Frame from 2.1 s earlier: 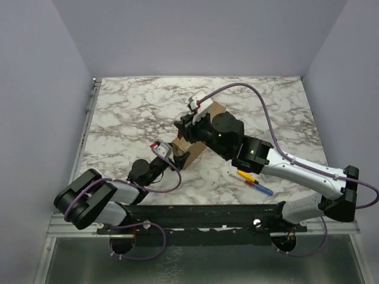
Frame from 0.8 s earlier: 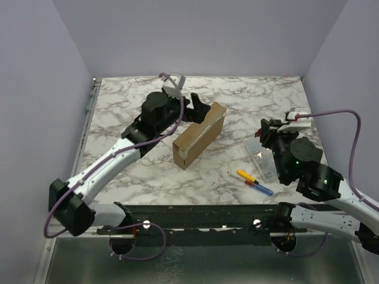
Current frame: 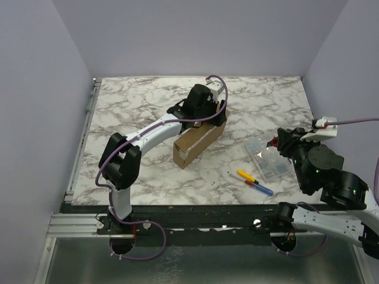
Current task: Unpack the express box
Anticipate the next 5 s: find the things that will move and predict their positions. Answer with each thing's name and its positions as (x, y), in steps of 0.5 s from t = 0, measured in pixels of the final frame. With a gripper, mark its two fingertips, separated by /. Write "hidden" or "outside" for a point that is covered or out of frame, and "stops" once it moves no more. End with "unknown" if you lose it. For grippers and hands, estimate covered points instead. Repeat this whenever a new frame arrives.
brown cardboard box: (201, 135) (185, 149) (179, 157) stops
red utility knife: (278, 142) (244, 137) (215, 136) (213, 137) (214, 137) (213, 138) hidden hidden hidden (216, 148) hidden
robot's left gripper: (212, 113)/(225, 119) (203, 135)/(210, 147) (196, 145)/(202, 159) (197, 145)/(202, 159) (197, 145)/(202, 159) (197, 145)/(202, 159) (197, 145)/(203, 158) (197, 143)/(203, 156) (195, 142)/(202, 154) (197, 143)/(204, 155) (200, 143)/(206, 156)
robot's right gripper: (281, 128)/(286, 128) (241, 120)/(246, 120) (211, 123)/(215, 122) (210, 124)/(214, 122) (212, 123)/(216, 121) (210, 124)/(215, 123) (209, 126)/(213, 124) (209, 131)/(214, 130) (210, 135)/(215, 134) (212, 138)/(216, 137) (217, 138)/(221, 136)

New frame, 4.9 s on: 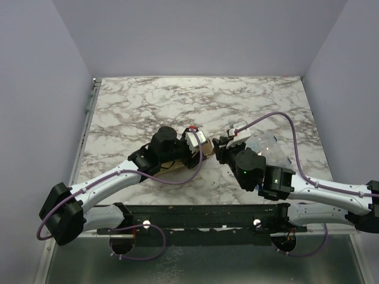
brown cardboard box: (181, 156) (182, 154) (179, 154) (176, 156) (177, 154) (186, 155) (192, 161) (194, 167) stops
red utility knife: hidden (229, 144) (244, 116) (256, 115) (254, 122) (257, 118) stops
robot's left gripper: (199, 143)/(205, 155) (199, 139)/(205, 152) (197, 138)/(204, 150) (194, 137)/(202, 147) (191, 134)/(201, 143) (187, 123)/(199, 124) (189, 132)/(196, 127) (172, 146)/(187, 143) (168, 147)/(178, 145) (170, 149)/(178, 147) (168, 149)/(174, 147)
robot's right gripper: (215, 138)/(220, 137) (227, 131)/(232, 130) (248, 101)/(253, 101) (262, 109)/(264, 112) (256, 113)/(261, 125) (250, 109)/(263, 119) (216, 148)/(230, 150) (216, 157)/(230, 158) (215, 159)/(227, 161) stops

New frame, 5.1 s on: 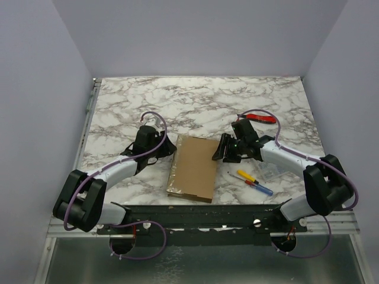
brown cardboard box: (193, 169) (188, 167) (188, 167) (189, 167) (162, 133) (166, 138) (171, 143) (173, 142) (177, 145) stops
small bottle with pink cap: hidden hidden hidden hidden hidden hidden hidden (166, 147) (170, 148) (174, 149) (176, 150)
robot's left gripper: (168, 149)/(174, 147) (156, 152)/(162, 151) (159, 158)/(171, 153) (168, 161)/(169, 161) (161, 120)/(161, 120) (164, 126)/(164, 126) (167, 130)/(167, 130) (164, 125)/(164, 125) (165, 121)/(165, 121) stops
robot's right gripper: (215, 157)/(224, 160) (214, 155)/(224, 158) (215, 155)/(225, 156) (215, 155)/(228, 156) (210, 137)/(228, 139) (178, 135)/(190, 139) (183, 145)/(193, 150) (211, 164)/(227, 168) (190, 135)/(203, 135) (180, 145)/(193, 149) (170, 147)/(183, 152)

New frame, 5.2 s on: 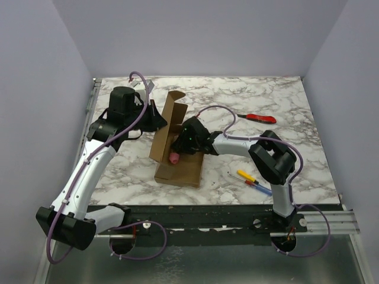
brown cardboard box: (178, 146) (171, 143) (166, 140) stops
small bottle with pink cap: (176, 150) (195, 144) (211, 142) (208, 147) (208, 144) (208, 145) (211, 126) (203, 116) (198, 105) (214, 109) (226, 124)
robot's left gripper: (167, 122)/(167, 122) (152, 119)/(152, 119) (126, 110)/(146, 111) (169, 99)/(181, 105) (196, 123)/(206, 128) (204, 124)/(208, 125) (200, 111)/(204, 108) (185, 105)/(185, 100) (182, 101)/(180, 95) (150, 91)/(163, 87) (135, 105)/(155, 107)
robot's right gripper: (174, 147)/(180, 149) (186, 138)/(193, 139) (208, 141)/(215, 140) (206, 148)/(210, 144) (205, 146)/(207, 140) (205, 145)/(208, 140) (209, 134)/(220, 127) (208, 115)/(214, 113) (204, 105)/(207, 105) (224, 108)/(233, 109) (226, 121)/(235, 119)

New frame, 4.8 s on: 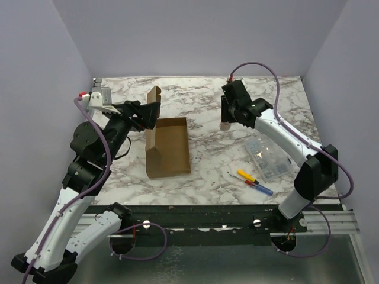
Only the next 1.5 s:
small bottle with pink cap: (226, 121) (226, 129) stops
robot's left gripper: (139, 101)/(158, 101) (130, 106)/(150, 108) (130, 106)/(150, 108) (127, 104)/(148, 107)
robot's right gripper: (226, 117)/(235, 116) (224, 124)/(233, 123) (223, 129)/(236, 127) (241, 104)/(265, 101)

